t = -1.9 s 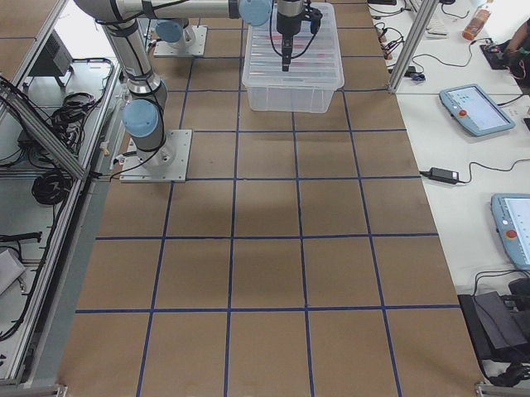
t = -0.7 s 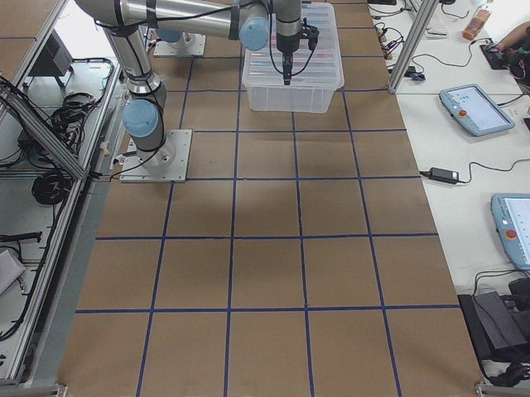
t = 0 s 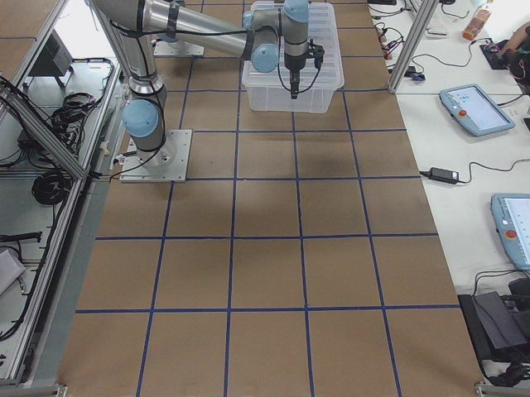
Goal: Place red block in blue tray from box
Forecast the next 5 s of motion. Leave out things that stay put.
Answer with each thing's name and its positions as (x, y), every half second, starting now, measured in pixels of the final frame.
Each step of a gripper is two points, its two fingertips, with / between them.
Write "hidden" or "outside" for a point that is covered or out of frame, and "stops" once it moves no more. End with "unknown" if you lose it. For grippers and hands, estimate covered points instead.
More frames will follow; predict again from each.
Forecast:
clear plastic box lid: (293, 44) (293, 50) (293, 62) (293, 71) stops
robot's left gripper: outside outside outside outside/(293, 6) (296, 13)/(301, 23) (297, 23)/(303, 33) (296, 26)/(303, 36) (295, 30)/(302, 40) (292, 32)/(298, 42) (289, 38)/(296, 48) (291, 44)/(294, 49)
robot's right gripper: (294, 83)/(295, 99) (300, 94)/(301, 108) (306, 110)/(307, 126) (306, 119)/(306, 135) (305, 114)/(305, 130) (300, 63)/(301, 79) (299, 52)/(299, 69) (298, 55)/(298, 71) stops

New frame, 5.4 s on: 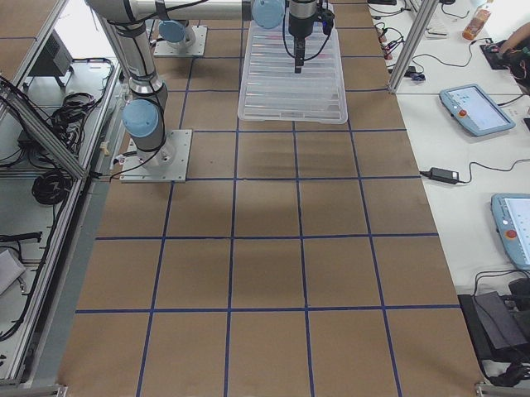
clear plastic box lid: (293, 73) (293, 73) (293, 73) (293, 73) (293, 73) (293, 73) (293, 70) (293, 63) (293, 55) (293, 48) (292, 45)
robot's left gripper: (295, 40)/(297, 43) (296, 14)/(298, 17) outside (296, 1)/(296, 4) (295, 12)/(295, 15) outside/(298, 8) outside outside outside stops
robot's right gripper: (297, 56)/(298, 72) (299, 55)/(300, 71) (304, 59)/(304, 76) (312, 88)/(313, 107) (305, 123)/(306, 143) (296, 133)/(296, 152) (296, 125)/(297, 144) (297, 110)/(297, 128) (296, 93)/(296, 109) (296, 90)/(297, 106) (294, 70)/(295, 86)

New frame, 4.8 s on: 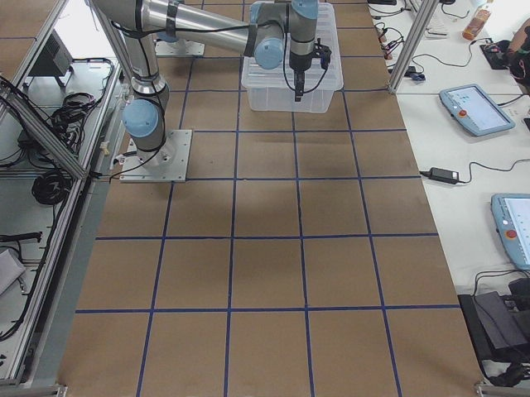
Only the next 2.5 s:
robot's right gripper: (297, 84)/(298, 100) (287, 59)/(288, 74) (279, 50)/(280, 65) stops

